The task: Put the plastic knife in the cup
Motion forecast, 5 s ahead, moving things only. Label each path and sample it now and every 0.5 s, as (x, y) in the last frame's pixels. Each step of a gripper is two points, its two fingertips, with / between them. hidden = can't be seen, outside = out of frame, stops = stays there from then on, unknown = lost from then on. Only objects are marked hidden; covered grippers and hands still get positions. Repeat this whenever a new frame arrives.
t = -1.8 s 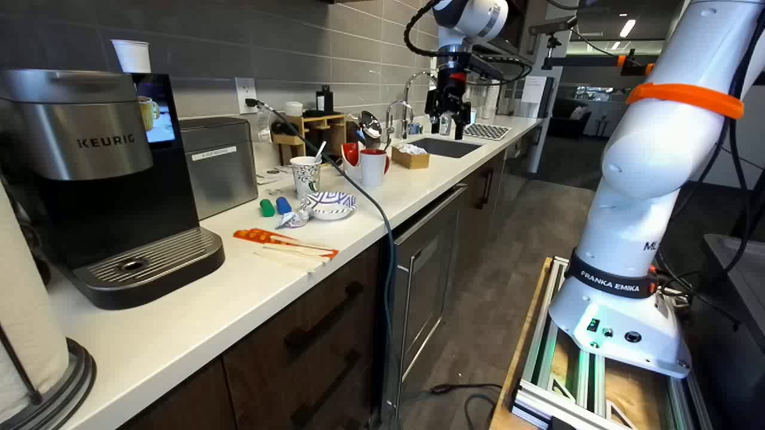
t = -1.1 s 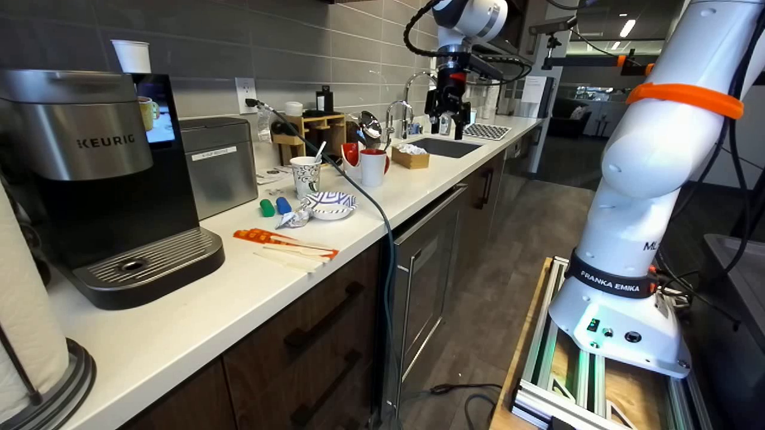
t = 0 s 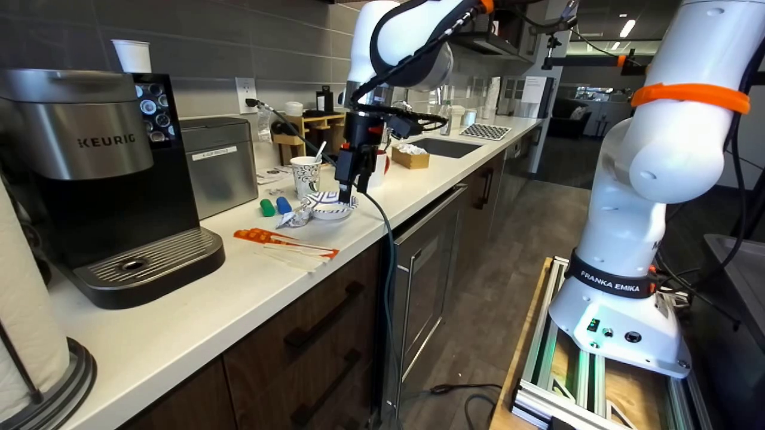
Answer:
white plastic knife: (296, 250) (296, 250) (296, 250) (296, 250) (296, 249) (296, 245) (295, 241) (291, 209) (286, 167) (290, 133) (293, 127)
orange chopstick packet: (283, 241) (283, 241) (283, 241) (283, 241) (283, 241) (279, 242) (275, 242) (270, 207) (264, 159) (271, 117) (275, 109)
gripper: (361, 193)/(346, 202) (352, 196)/(337, 206) (318, 214)/(308, 237) (291, 219)/(280, 245) (283, 233)/(272, 252) (275, 241)/(273, 244) (272, 240)/(271, 242) (268, 222)/(266, 225) (259, 162)/(257, 163) (272, 112)/(270, 112) (277, 104)/(275, 104)

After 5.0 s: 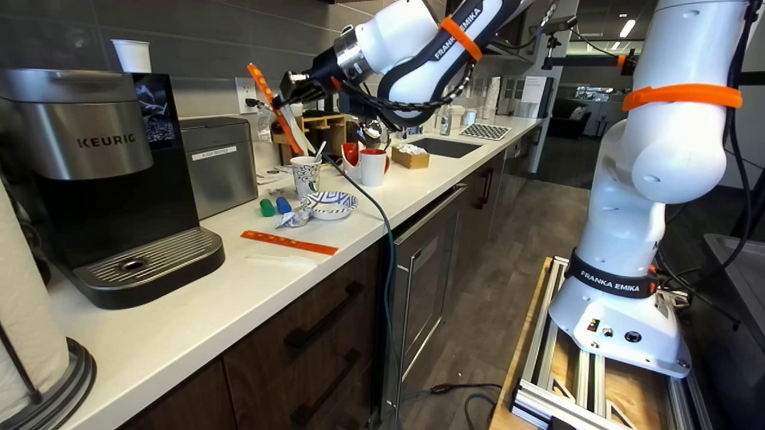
white plastic knife: (293, 127) (320, 97) (307, 102) (306, 97) (306, 97) (306, 97) (306, 97) hidden hidden hidden hidden
orange chopstick packet: (275, 109) (309, 75) (298, 81) (298, 77) (298, 76) (298, 76) (298, 76) (300, 64) (302, 55) (304, 74) (307, 93)
gripper: (277, 104)/(275, 104) (311, 70)/(308, 69) (299, 81)/(296, 82) (298, 76)/(295, 76) (298, 76)/(295, 76) (298, 76)/(295, 76) (298, 76)/(295, 76) (303, 65)/(300, 65) (303, 61)/(300, 61) (312, 102)/(310, 104) (311, 114)/(308, 115)

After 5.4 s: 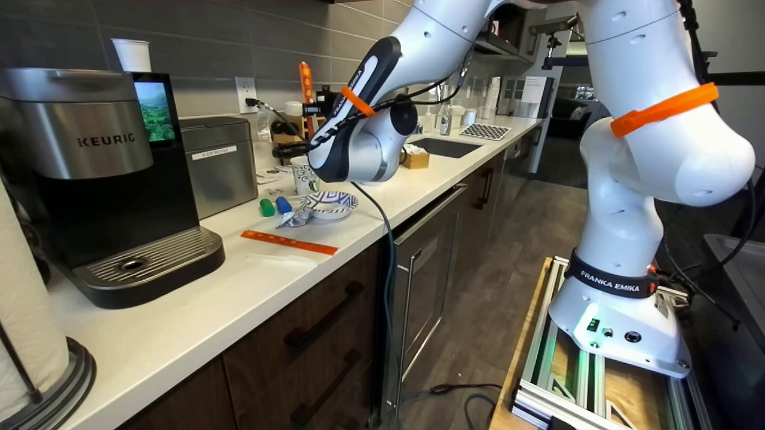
white plastic knife: (317, 130) (314, 136) (314, 141) (314, 142) (308, 142) hidden hidden hidden (298, 140) hidden (299, 168)
orange chopstick packet: (310, 109) (307, 114) (307, 120) (307, 122) (302, 121) (299, 115) (298, 111) (294, 115) (291, 129) (290, 156) (290, 156)
gripper: (310, 107)/(307, 107) (304, 111)/(301, 111) (308, 119)/(305, 119) (308, 119)/(305, 119) (302, 117)/(299, 117) (298, 114)/(295, 115) (298, 105)/(295, 106) (294, 109)/(291, 109) (295, 115)/(286, 116) (305, 113)/(280, 116) (322, 87)/(293, 86)

